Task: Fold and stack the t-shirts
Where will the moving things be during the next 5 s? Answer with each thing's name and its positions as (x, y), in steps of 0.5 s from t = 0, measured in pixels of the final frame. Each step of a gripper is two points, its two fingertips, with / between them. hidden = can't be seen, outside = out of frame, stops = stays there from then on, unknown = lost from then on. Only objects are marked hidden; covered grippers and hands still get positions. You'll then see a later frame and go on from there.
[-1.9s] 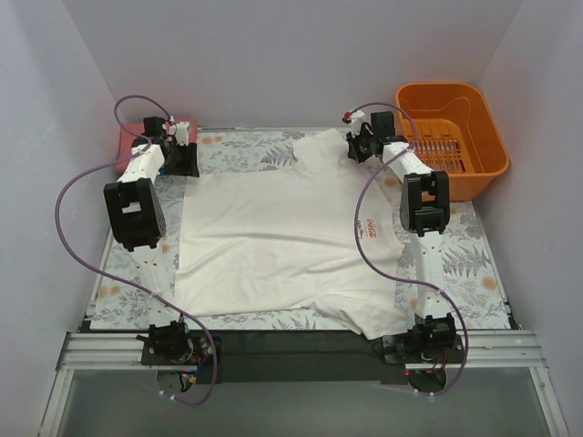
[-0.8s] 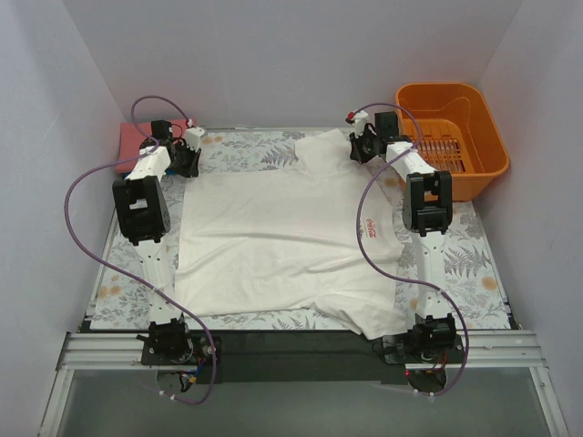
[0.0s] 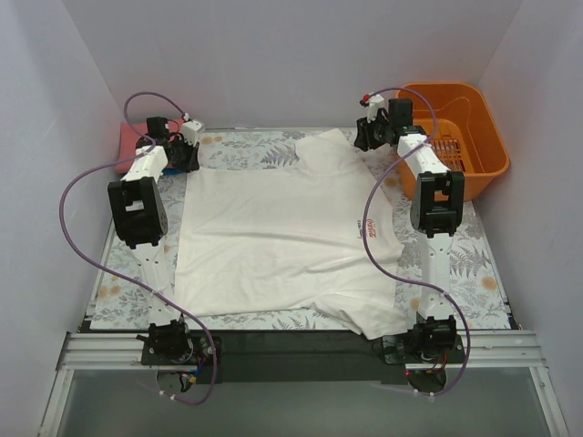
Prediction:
white t-shirt: (291, 237) (291, 237) (291, 237) (291, 237) (291, 237) (291, 237) (291, 234) (291, 235) (293, 244) (293, 249) (293, 251)
robot's left gripper: (204, 168)/(204, 168) (204, 171)/(204, 171) (204, 171)/(204, 171) (204, 171)/(204, 171) (204, 171)/(204, 171) (204, 171)/(204, 171) (200, 162)/(200, 162) (196, 167)/(196, 167) (193, 187)/(193, 187) (192, 199)/(192, 199) (194, 212)/(194, 212)
robot's right gripper: (354, 142)/(363, 138) (348, 155)/(357, 150) (347, 153)/(347, 153) (350, 152)/(356, 148) (352, 158)/(360, 154) (354, 157)/(354, 157) (360, 142)/(360, 142) (363, 149)/(363, 149) (370, 162)/(370, 162) (370, 187)/(370, 187) (369, 194)/(369, 194)

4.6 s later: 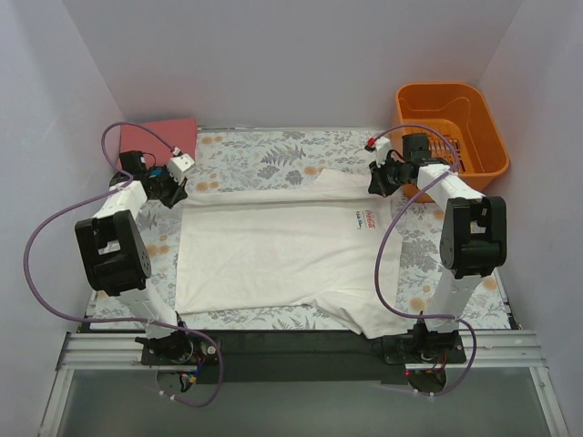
robot's left gripper: (192, 200)/(192, 200) (194, 212)/(194, 212) (192, 204)/(192, 204) (192, 208)/(192, 208) (192, 213)/(192, 213) (190, 210)/(190, 210) (192, 180)/(201, 180) (294, 175)/(305, 173) (306, 175)/(317, 171) (321, 176)/(333, 173) (330, 177)/(331, 177)
robot's right gripper: (370, 189)/(370, 189) (368, 194)/(368, 194) (367, 191)/(367, 191) (369, 191)/(369, 191) (366, 202)/(366, 202) (367, 209)/(367, 209) (366, 208)/(374, 201) (369, 178)/(379, 173) (370, 185)/(380, 180) (373, 183)/(376, 182) (371, 182)/(371, 182)

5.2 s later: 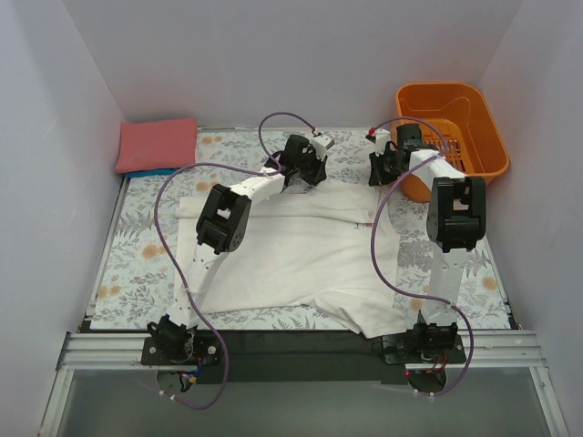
white t-shirt: (292, 252) (292, 252) (291, 253) (291, 254) (291, 254) (291, 254) (291, 254) (291, 240) (291, 232) (291, 224) (291, 223)
robot's left gripper: (332, 178)/(332, 178) (334, 180)/(334, 180) (331, 176)/(331, 176) (318, 206)/(318, 206) (309, 235)/(309, 235) (279, 218)/(283, 217) (221, 206)/(223, 204) (212, 191)/(214, 190) (216, 185)/(223, 181) (215, 225)/(223, 222) (217, 231)/(224, 228)
robot's right gripper: (371, 182)/(371, 182) (371, 179)/(371, 179) (372, 185)/(372, 185) (374, 209)/(374, 209) (368, 239)/(368, 239) (365, 224)/(374, 212) (356, 209)/(364, 201) (361, 188)/(370, 180) (357, 179)/(369, 166) (359, 262)/(360, 252) (339, 293)/(339, 287)

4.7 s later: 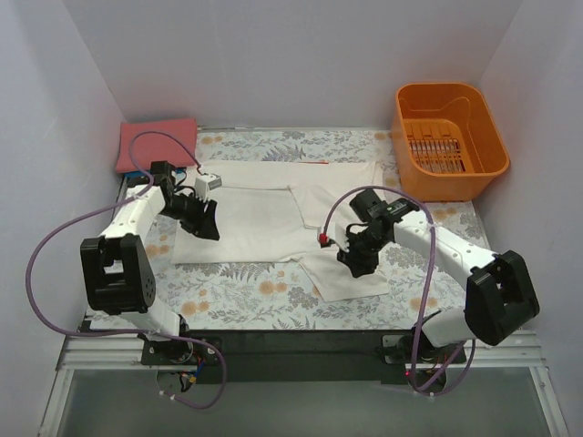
robot's left gripper: (217, 238)/(224, 236) (214, 230)/(221, 226) (210, 231)/(218, 227) (199, 241)/(207, 238) (196, 268)/(204, 266) (193, 265)/(202, 263) (192, 262)/(201, 261) (180, 258)/(184, 260) (181, 274)/(185, 277) (183, 279)/(183, 279) (174, 260)/(174, 260)
robot's right gripper: (353, 276)/(353, 268) (333, 293)/(333, 288) (309, 310)/(307, 298) (349, 270)/(351, 258) (367, 267)/(370, 255) (367, 284)/(368, 264) (365, 299)/(364, 286) (364, 290)/(364, 290) (363, 287)/(363, 287) (366, 285)/(366, 285) (370, 265)/(370, 265)

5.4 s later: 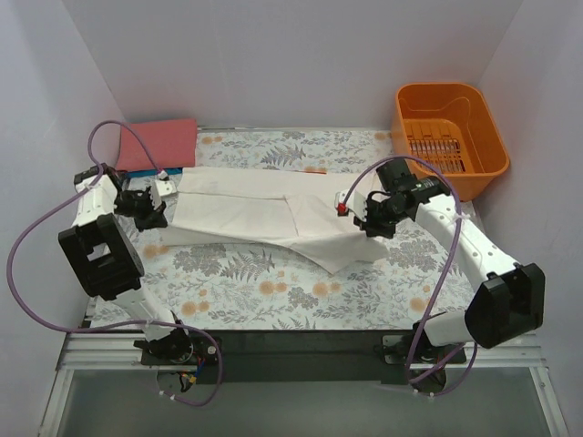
white t-shirt: (283, 212) (282, 208) (281, 205) stops
robot's left gripper: (171, 232)/(171, 232) (180, 208)/(180, 208) (184, 194)/(184, 194) (186, 193)/(186, 193) (185, 193)/(185, 193) (182, 196)/(187, 197) (175, 216)/(184, 208) (179, 218)/(185, 212) (181, 216)/(184, 214) stops
robot's right gripper: (368, 234)/(368, 234) (363, 205)/(363, 205) (363, 197)/(363, 197) (361, 187)/(361, 187) (359, 184)/(359, 184) (360, 185)/(361, 168) (370, 223)/(377, 213) (365, 233)/(375, 225) (367, 235)/(376, 229) (371, 234)/(379, 230) (373, 233)/(373, 233)

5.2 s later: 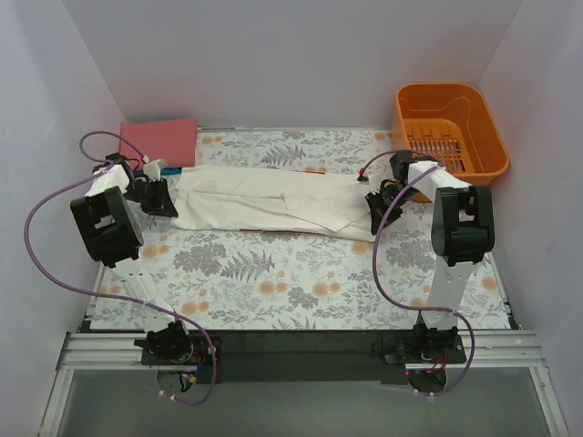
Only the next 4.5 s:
white t-shirt: (279, 201) (281, 210) (285, 217) stops
robot's left gripper: (182, 214)/(183, 212) (180, 225)/(180, 225) (184, 249)/(185, 248) (235, 204)/(243, 203) (337, 252)/(342, 261) (353, 252)/(355, 259) stops
robot's right gripper: (373, 233)/(373, 233) (384, 234)/(384, 234) (389, 253)/(392, 250) (383, 227)/(390, 221) (381, 222)/(393, 217) (380, 222)/(392, 218) (378, 220)/(390, 217) (380, 221)/(388, 219) (384, 221)/(392, 220) (385, 222)/(392, 220)

